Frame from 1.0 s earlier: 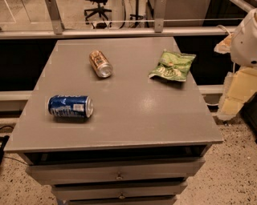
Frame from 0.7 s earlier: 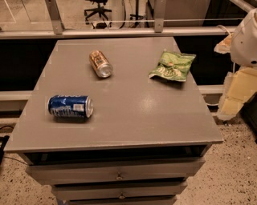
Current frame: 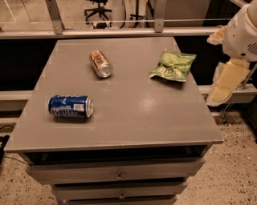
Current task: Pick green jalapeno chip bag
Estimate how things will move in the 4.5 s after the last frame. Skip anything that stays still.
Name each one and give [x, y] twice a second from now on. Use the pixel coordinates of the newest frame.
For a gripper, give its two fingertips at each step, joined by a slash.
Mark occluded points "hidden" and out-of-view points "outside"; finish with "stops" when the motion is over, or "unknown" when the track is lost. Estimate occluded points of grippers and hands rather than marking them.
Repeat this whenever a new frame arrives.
green jalapeno chip bag: [173, 66] [173, 66] [172, 66] [172, 66] [172, 66] [172, 63] [173, 60] [169, 64] [163, 66] [154, 65]
robot gripper: [212, 103]/[209, 40] [194, 91]/[199, 39] [183, 85]/[192, 42] [176, 82]/[187, 48] [169, 79]/[182, 53] [171, 77]/[182, 56] [175, 71]/[179, 60] [173, 68]/[174, 62] [167, 65]/[167, 61] [159, 61]/[160, 57]

